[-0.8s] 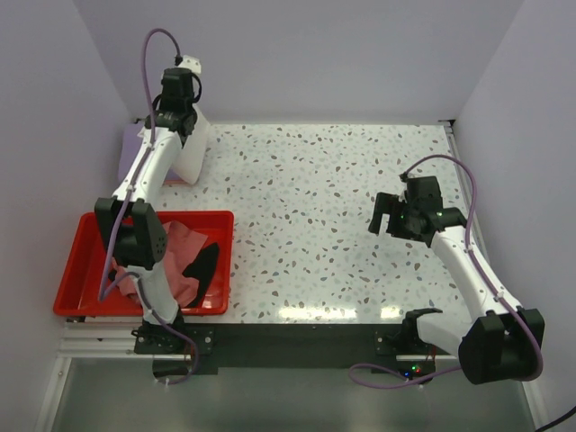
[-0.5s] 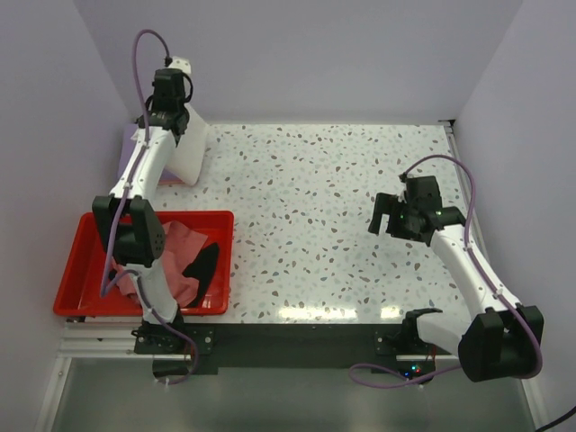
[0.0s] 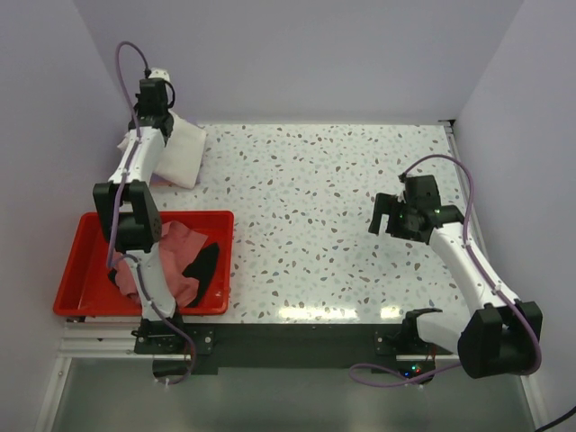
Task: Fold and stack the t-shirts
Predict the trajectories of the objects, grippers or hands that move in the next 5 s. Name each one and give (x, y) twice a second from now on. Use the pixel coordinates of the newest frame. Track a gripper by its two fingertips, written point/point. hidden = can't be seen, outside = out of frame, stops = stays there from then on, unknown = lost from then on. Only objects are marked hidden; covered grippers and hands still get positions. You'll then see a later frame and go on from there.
folded white t-shirt: (168, 148) (163, 149) (157, 152) stops
robot's left gripper: (144, 120)/(145, 120) (132, 129)/(133, 129) (126, 138)/(127, 137) (114, 137)/(141, 126) (180, 126)/(208, 129) (178, 141)/(198, 143) (177, 143)/(192, 145) (180, 147)/(191, 148) (183, 144)/(185, 144) (180, 141)/(182, 141) (179, 139)/(181, 139)

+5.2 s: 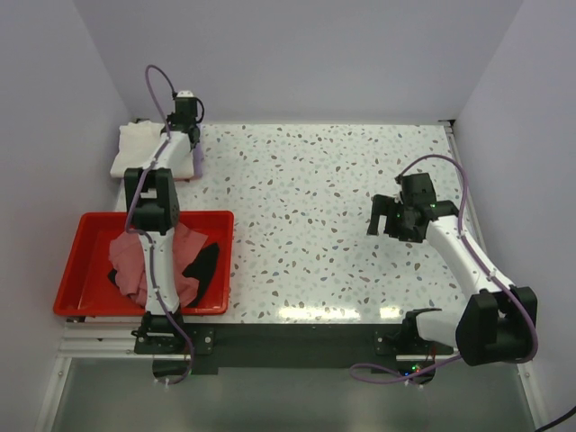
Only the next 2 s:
robot's left gripper: (181, 140)/(183, 139) (174, 139)/(200, 137) (163, 105)/(194, 97) (210, 214)/(241, 206) (209, 229)/(240, 221)

